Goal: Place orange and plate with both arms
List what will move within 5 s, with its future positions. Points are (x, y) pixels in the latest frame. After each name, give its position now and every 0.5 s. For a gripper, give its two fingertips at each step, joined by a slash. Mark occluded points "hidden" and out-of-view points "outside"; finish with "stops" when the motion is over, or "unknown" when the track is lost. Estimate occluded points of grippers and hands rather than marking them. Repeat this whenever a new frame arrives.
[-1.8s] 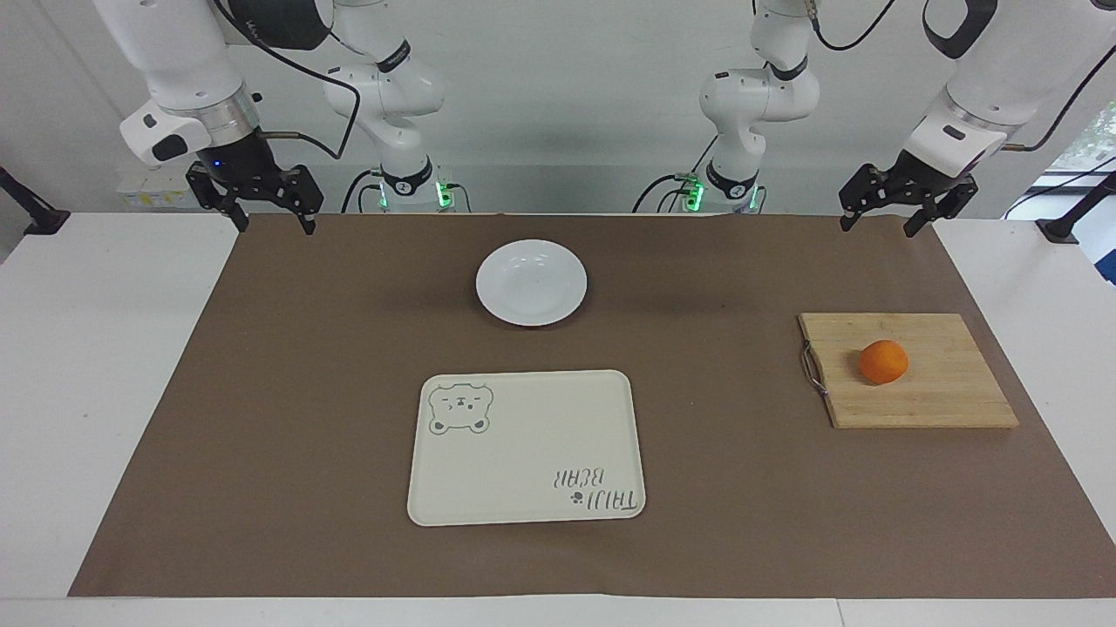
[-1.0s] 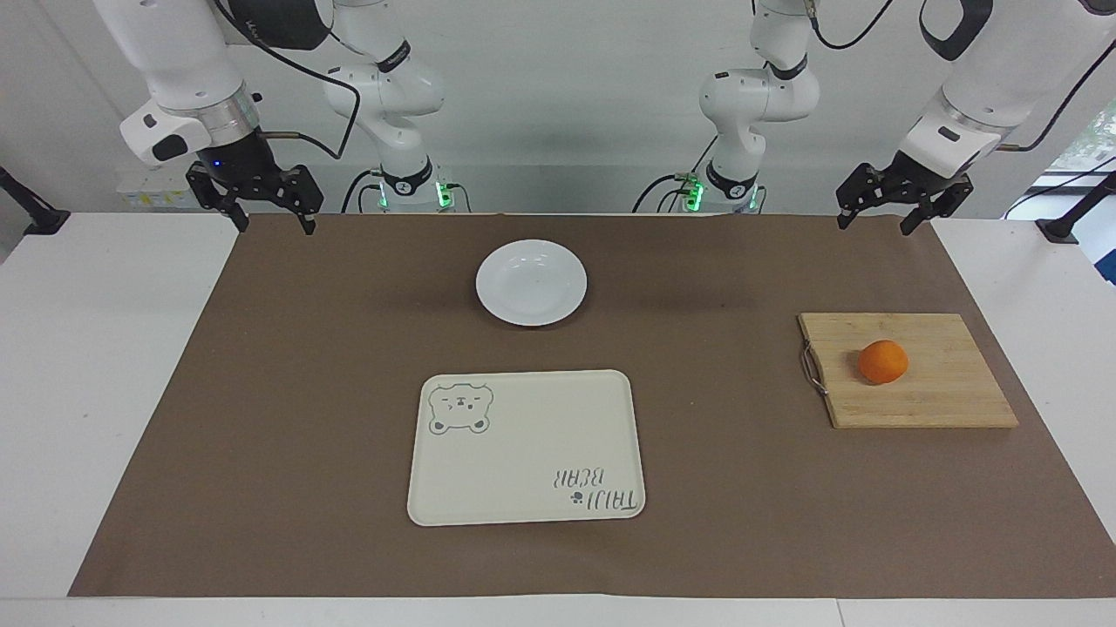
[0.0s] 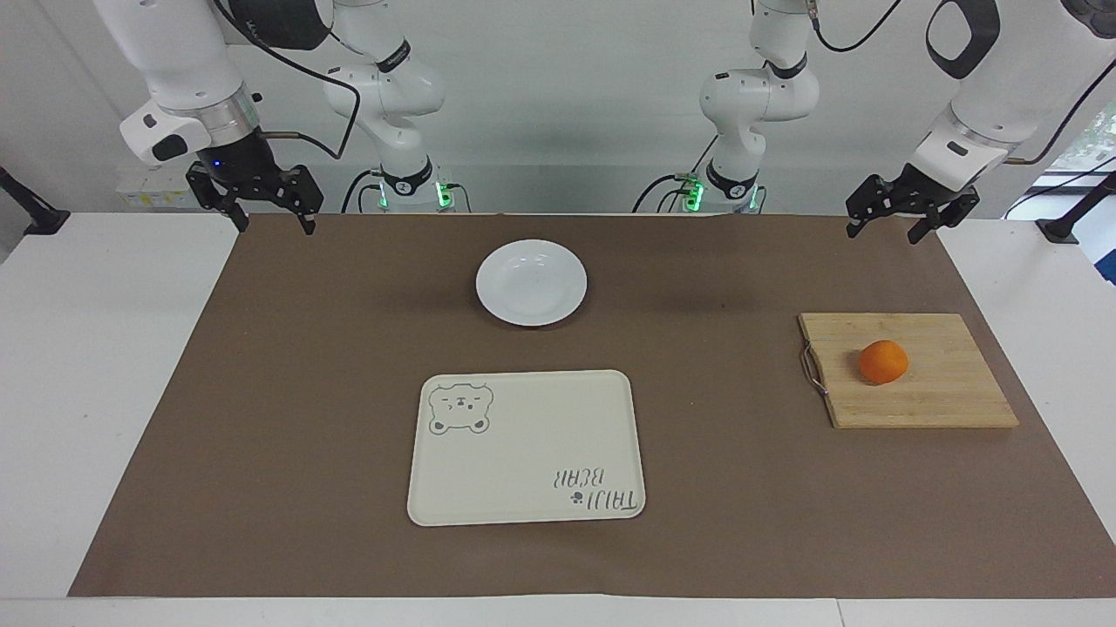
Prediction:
orange: (882, 362) (882, 362) (882, 362) (885, 362) (891, 360) (896, 349) (888, 305) (808, 298) (702, 271) (605, 256) (547, 269)
robot's left gripper: (854, 232)/(911, 237) (880, 270)/(935, 277) (867, 313)/(918, 321) (868, 356)/(917, 363) (869, 364)/(907, 370) (874, 351)/(913, 353) (862, 306)/(903, 307) (779, 301)/(820, 298) (679, 279)/(719, 273) (577, 260)/(613, 254) (520, 280)/(553, 273)

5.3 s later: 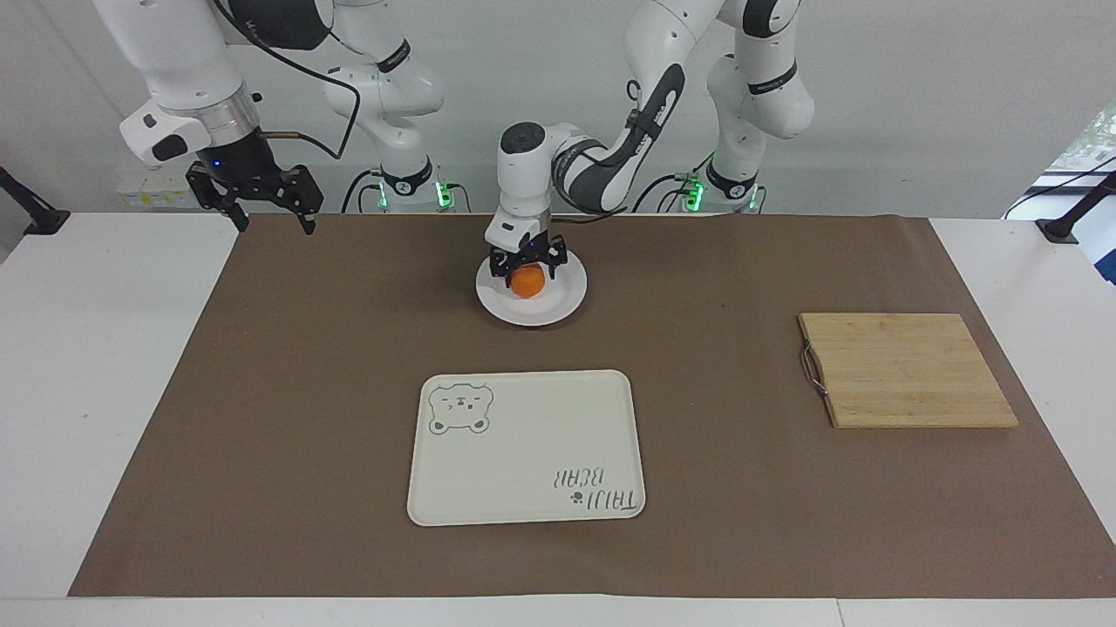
robot's left gripper: (508, 288)/(547, 280) (553, 288)/(598, 280) (648, 279)/(701, 276) (765, 287)/(822, 289) (841, 251)/(901, 254) (856, 243)/(917, 244) stops
robot's right gripper: (246, 226)/(308, 229) (246, 226)/(308, 229) (246, 226)/(308, 229) (253, 225)/(314, 227) (268, 223)/(328, 223) (309, 236)/(364, 229) (365, 258)/(416, 246) (398, 284)/(445, 271) (438, 302)/(481, 287) (462, 312)/(495, 292) (473, 305)/(501, 286)

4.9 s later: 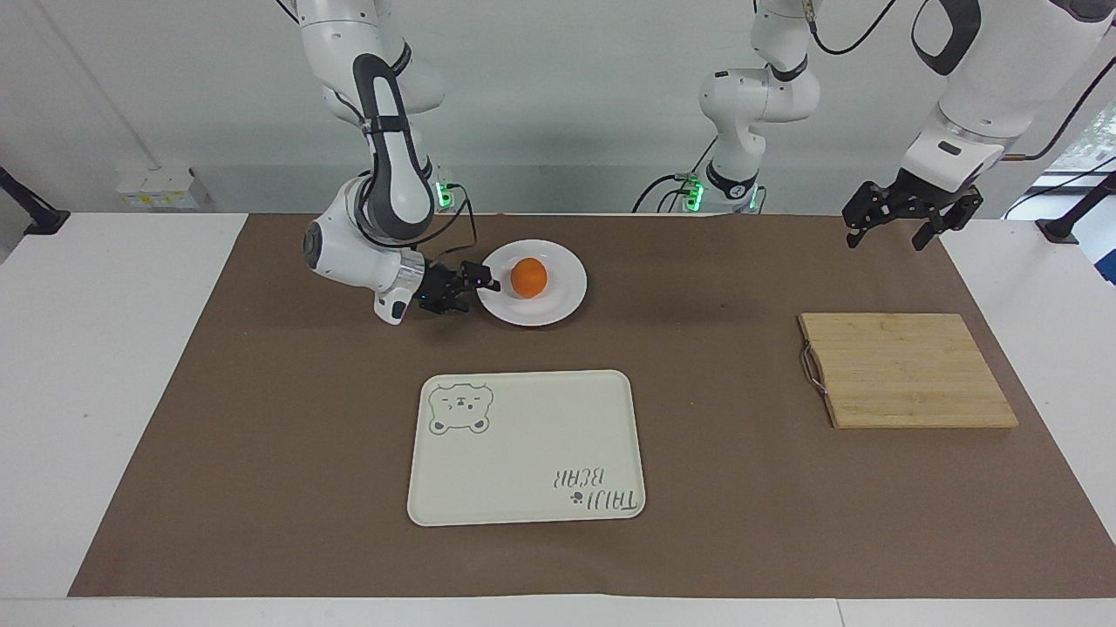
orange: (528, 277) (528, 277) (536, 277) (553, 300) (567, 308) (581, 336) (585, 392) (569, 439) stops
white plate: (532, 282) (532, 282) (537, 280) (541, 282) (546, 292) (558, 321) (560, 373) (542, 423) (534, 437) stops
robot's right gripper: (469, 307)/(498, 288) (475, 300)/(502, 283) (494, 294)/(499, 291) (497, 294)/(499, 292) (504, 307)/(506, 305) (513, 336)/(515, 334) (510, 380)/(512, 378) (496, 438)/(498, 436) (479, 447)/(482, 446) (482, 446)/(489, 441) (444, 441)/(480, 425)

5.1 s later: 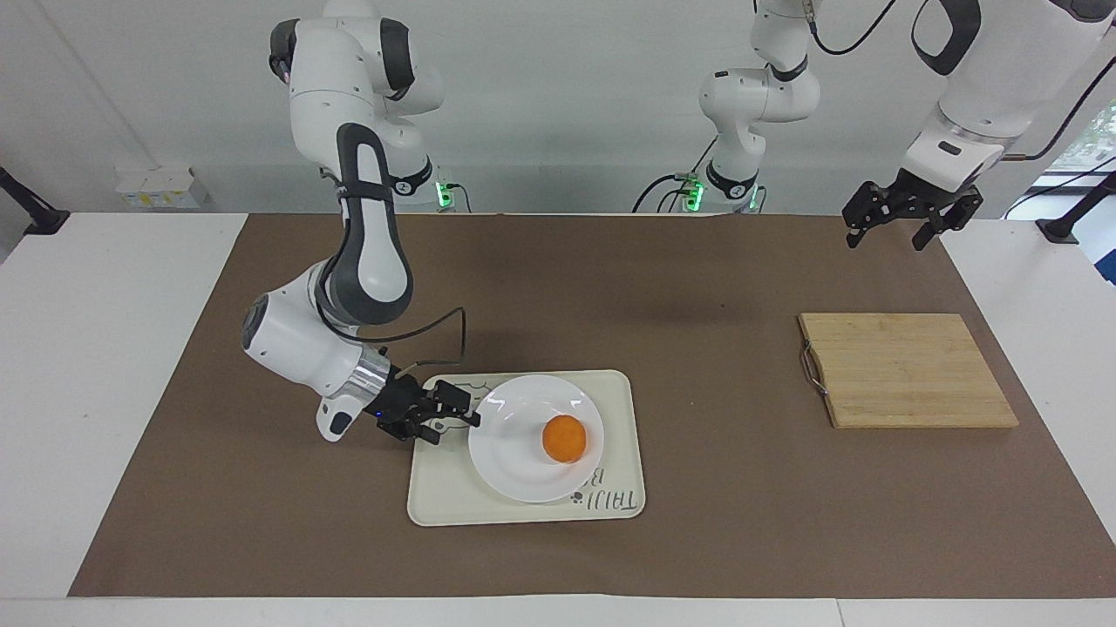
robot's right gripper: (438, 439)/(476, 422) (381, 400)/(435, 392) (284, 349)/(345, 349) (241, 266)/(303, 269) (216, 213)/(277, 219) stops

